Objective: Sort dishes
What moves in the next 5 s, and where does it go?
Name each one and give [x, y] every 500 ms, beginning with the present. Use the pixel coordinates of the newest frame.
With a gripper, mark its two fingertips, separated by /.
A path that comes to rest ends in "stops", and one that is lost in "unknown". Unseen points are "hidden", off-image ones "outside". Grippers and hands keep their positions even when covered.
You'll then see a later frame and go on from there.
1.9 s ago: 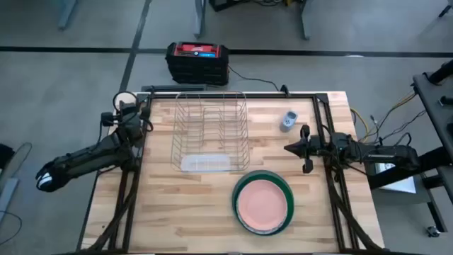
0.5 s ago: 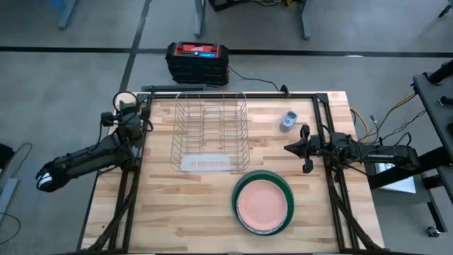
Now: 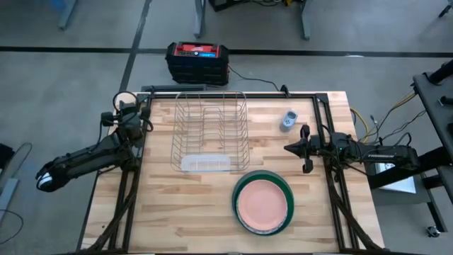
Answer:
robot's left gripper: [122, 101]/[122, 101] [122, 101]/[122, 101] [122, 101]/[122, 101] [152, 95]/[152, 95] [171, 104]/[171, 104] [183, 129]/[183, 129] [194, 133]/[194, 133] [190, 133]/[190, 133] [189, 136]/[189, 136] stops
robot's right gripper: [284, 148]/[284, 148] [284, 148]/[284, 148] [284, 148]/[284, 148] [284, 148]/[284, 148] [284, 147]/[284, 147] [286, 147]/[286, 147] [284, 154]/[284, 154] [275, 174]/[275, 174] [269, 183]/[269, 180] [268, 181]/[269, 174] [267, 181]/[268, 175]

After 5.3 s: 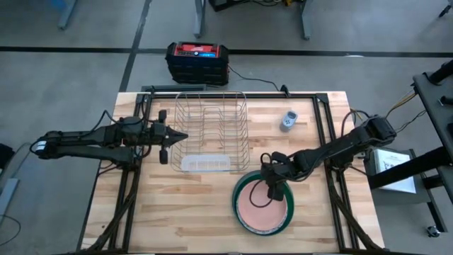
pink plate: [262, 205] [262, 204] [263, 203] [260, 176] [250, 113] [227, 92] [214, 90] [210, 92] [208, 94] stops
robot's left gripper: [188, 137]/[188, 137] [189, 137]/[189, 137] [189, 137]/[189, 137] [189, 135]/[189, 135] [187, 131]/[187, 131] [178, 114]/[178, 114] [170, 110]/[170, 110] stops
robot's right gripper: [266, 183]/[267, 177] [266, 182]/[266, 178] [266, 180]/[266, 180] [267, 172]/[267, 172] [275, 92]/[275, 92] [246, 78]/[246, 78] [230, 81]/[230, 81] [224, 85]/[224, 85] [222, 82]/[222, 82] stops

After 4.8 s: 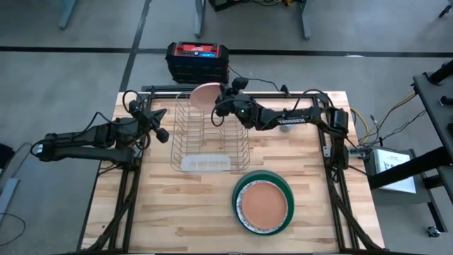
robot's left gripper: [167, 110]/[167, 110] [167, 110]/[167, 110] [167, 110]/[167, 110] [167, 110]/[167, 110] [168, 110]/[168, 110] [168, 110]/[168, 110] [168, 110]/[168, 110] [168, 110]/[168, 110] [180, 124]/[180, 124] [189, 126]/[189, 126] [194, 130]/[194, 130]
robot's right gripper: [220, 84]/[220, 84] [220, 81]/[220, 81] [217, 87]/[217, 87] [219, 88]/[221, 86] [215, 87]/[218, 82] [215, 89]/[219, 83] [212, 89]/[218, 78] [214, 90]/[221, 78] [237, 110]/[242, 100] [262, 161]/[264, 151] [269, 181]/[271, 171]

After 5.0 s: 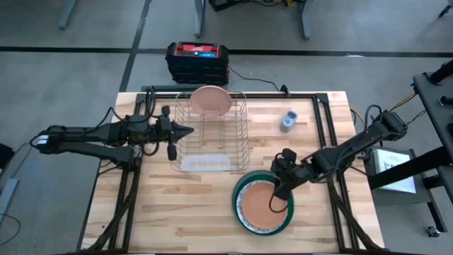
terracotta plate: [263, 205] [263, 205] [263, 205] [263, 205] [263, 205] [267, 205] [271, 200] [267, 162] [262, 116] [239, 108] [220, 97]
robot's left gripper: [194, 130]/[194, 130] [195, 130]/[195, 130] [194, 130]/[194, 130] [195, 130]/[195, 130] [195, 130]/[195, 130] [195, 130]/[195, 130] [195, 130]/[195, 130] [195, 130]/[195, 130] [191, 129]/[191, 129] [187, 129]/[187, 129] [185, 128]/[185, 128]
robot's right gripper: [269, 181]/[271, 171] [270, 183]/[272, 174] [269, 188]/[270, 179] [269, 190]/[271, 181] [271, 186]/[271, 184] [273, 184]/[273, 183] [275, 178]/[275, 178] [271, 150]/[271, 150] [280, 103]/[280, 103] [254, 90]/[254, 90] [235, 81]/[235, 81]

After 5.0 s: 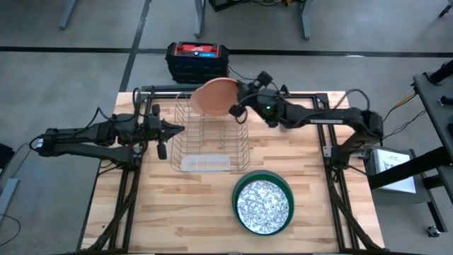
terracotta plate: [220, 97] [211, 98] [210, 99] [211, 99] [213, 102] [214, 105] [214, 107] [214, 110] [213, 111] stops
robot's right gripper: [235, 81]/[235, 81] [227, 84]/[227, 84] [225, 85]/[225, 85] [227, 84]/[227, 84] [226, 85]/[226, 85] [224, 89]/[224, 89] [221, 92]/[222, 92] [219, 97]/[221, 93] [216, 97]/[219, 88] [214, 97]/[218, 85] [218, 92]/[224, 80]

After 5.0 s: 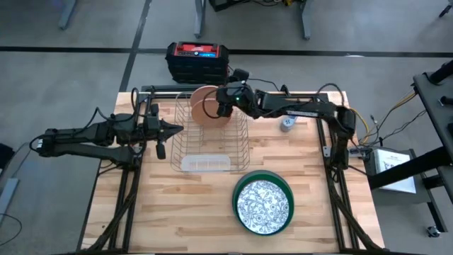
robot's left gripper: [184, 128]/[184, 128] [186, 130]/[186, 130] [192, 145]/[192, 145] [210, 166]/[210, 166] [217, 187]/[217, 187] [222, 201]/[222, 201] [231, 213]/[231, 213] [239, 214]/[239, 214] [242, 219]/[242, 219] stops
robot's right gripper: [218, 92]/[224, 80] [243, 121]/[247, 111] [265, 163]/[267, 153] [277, 183]/[280, 175] [280, 189]/[284, 181] [280, 192]/[285, 184] [279, 195]/[283, 187] [279, 195]/[283, 187] [276, 197]/[280, 190] [274, 190]/[276, 186] [277, 186]/[277, 185]

